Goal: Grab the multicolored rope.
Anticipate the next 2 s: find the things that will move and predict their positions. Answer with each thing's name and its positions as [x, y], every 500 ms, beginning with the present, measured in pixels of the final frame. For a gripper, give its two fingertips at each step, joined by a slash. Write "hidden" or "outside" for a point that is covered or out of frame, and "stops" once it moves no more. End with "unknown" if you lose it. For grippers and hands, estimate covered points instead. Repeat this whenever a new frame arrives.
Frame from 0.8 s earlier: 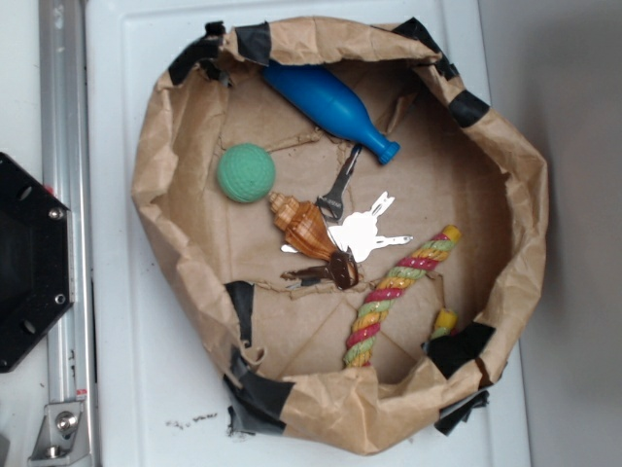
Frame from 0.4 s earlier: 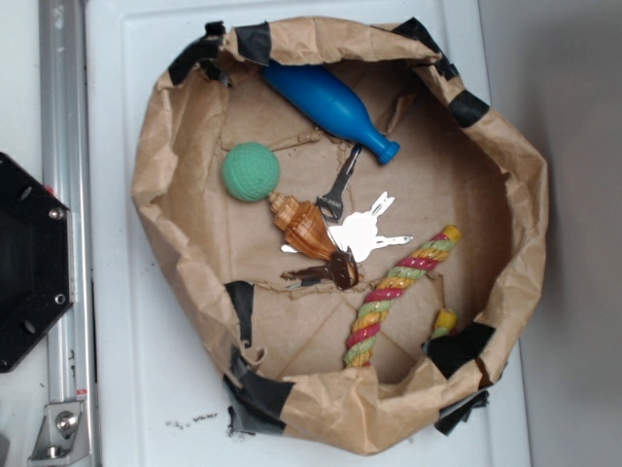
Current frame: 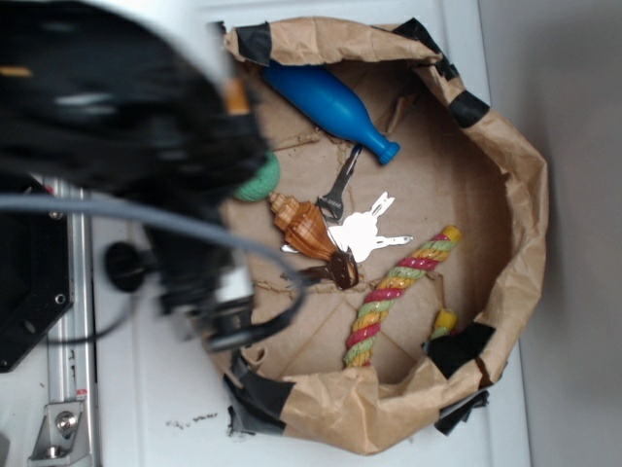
multicolored twisted rope: [399, 306] [399, 306] [399, 306] [392, 319] [388, 328]
robot's right gripper: [178, 173]/[197, 300] [328, 194]/[372, 285] [321, 291]/[373, 368] [315, 334]/[373, 397] [308, 333]/[338, 367]

